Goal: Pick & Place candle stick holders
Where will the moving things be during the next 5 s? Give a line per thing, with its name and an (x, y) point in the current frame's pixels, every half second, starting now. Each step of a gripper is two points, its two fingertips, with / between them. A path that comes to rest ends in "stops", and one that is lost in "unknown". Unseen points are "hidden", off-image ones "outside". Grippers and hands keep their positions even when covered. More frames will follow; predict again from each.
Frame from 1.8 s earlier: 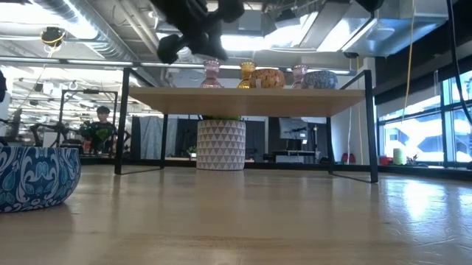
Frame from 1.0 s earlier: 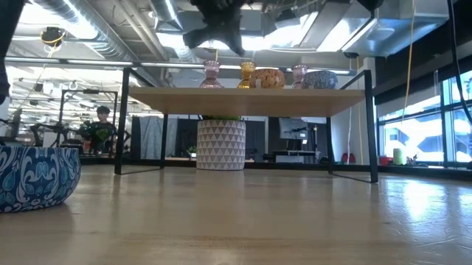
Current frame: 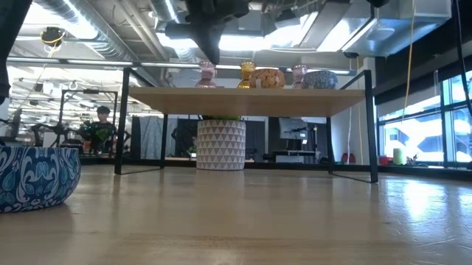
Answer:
robot's left gripper: (215, 63)/(215, 63) (209, 65)/(209, 65) (215, 62)/(215, 62) (260, 26)/(260, 26) (281, 43)/(281, 43) (286, 59)/(286, 59) (287, 65)/(287, 65) (283, 70)/(283, 70) (276, 74)/(276, 74) (266, 77)/(266, 77) (253, 72)/(253, 72)

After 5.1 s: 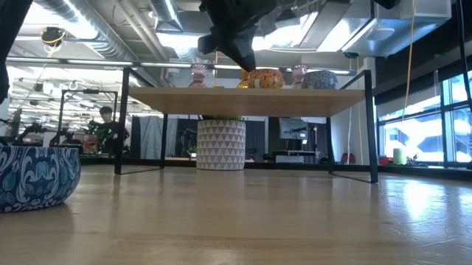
orange patterned candle tin: (265, 79) (266, 79) (265, 79) (264, 80) (258, 80) (253, 80) (249, 80) stops
robot's left gripper: (251, 71)/(251, 71) (253, 68)/(253, 68) (253, 70)/(253, 70) (251, 71)/(251, 71) (256, 74)/(256, 74) (247, 78)/(247, 78) (243, 79)/(243, 79) (246, 51)/(246, 51) outside outside (203, 7)/(203, 7)
robot's right gripper: outside outside outside outside outside outside outside outside outside (311, 6)/(311, 6) (271, 38)/(271, 38)

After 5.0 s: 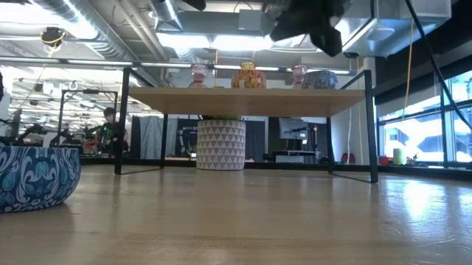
robot's left gripper: (203, 7)/(203, 7) outside outside outside (220, 3)/(220, 3) (237, 44)/(237, 44) (252, 70)/(252, 70) (250, 73)/(250, 73) (250, 74)/(250, 74) (247, 59)/(247, 59) outside
robot's right gripper: (271, 38)/(271, 38) (263, 65)/(263, 65) (263, 72)/(263, 72) (263, 74)/(263, 74) (258, 49)/(258, 49) outside outside outside outside outside outside

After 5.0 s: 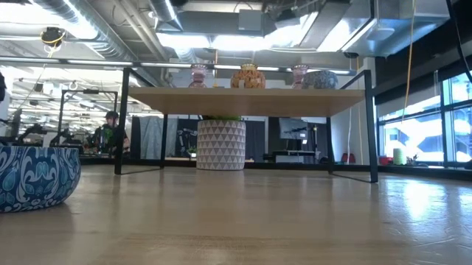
blue patterned candle tin: (32, 179) (32, 179) (32, 179) (32, 179) (32, 179) (32, 179) (32, 179) (32, 179) (32, 179) (28, 162) (77, 100)
robot's left gripper: outside outside (51, 24)/(46, 17) (42, 72)/(48, 64) outside (21, 114)/(31, 102) (27, 127)/(31, 117) (22, 130)/(25, 120) (1, 151)/outside (7, 149)/(6, 147) (60, 93)/(60, 93)

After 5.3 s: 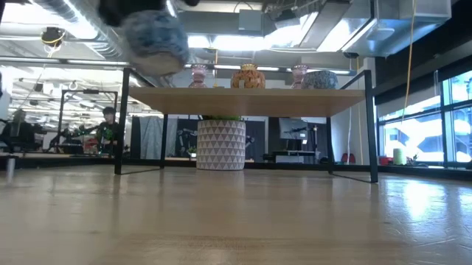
blue patterned candle tin: (155, 43) (182, 30) (178, 40) (181, 52) (184, 65) (185, 75) (181, 77) stops
robot's left gripper: (145, 51)/(145, 51) (176, 37)/(176, 37) (175, 42)/(175, 42) (167, 66)/(167, 66) (171, 65)/(171, 65) (174, 76)/(174, 76) (171, 77)/(171, 77) (170, 77)/(172, 77) (171, 73)/(175, 72) (189, 45)/(193, 42) (204, 9)/(204, 1)

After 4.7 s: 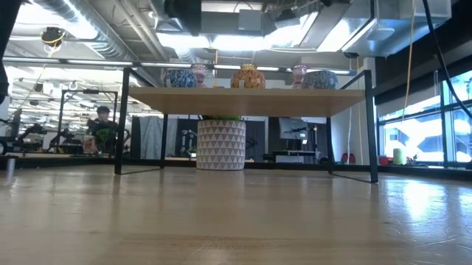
blue patterned candle tin: (180, 79) (180, 79) (180, 79) (180, 79) (180, 79) (185, 79) (190, 79) (193, 79) (198, 79) (195, 79) (191, 79)
robot's left gripper: (194, 35)/(196, 30) outside (210, 10)/(210, 10) (149, 68)/(149, 68) (155, 80)/(155, 80) (157, 85)/(157, 85) (156, 83)/(156, 83) (201, 57)/(201, 57) (216, 65)/(216, 65) (221, 74)/(221, 74) (218, 74)/(218, 74)

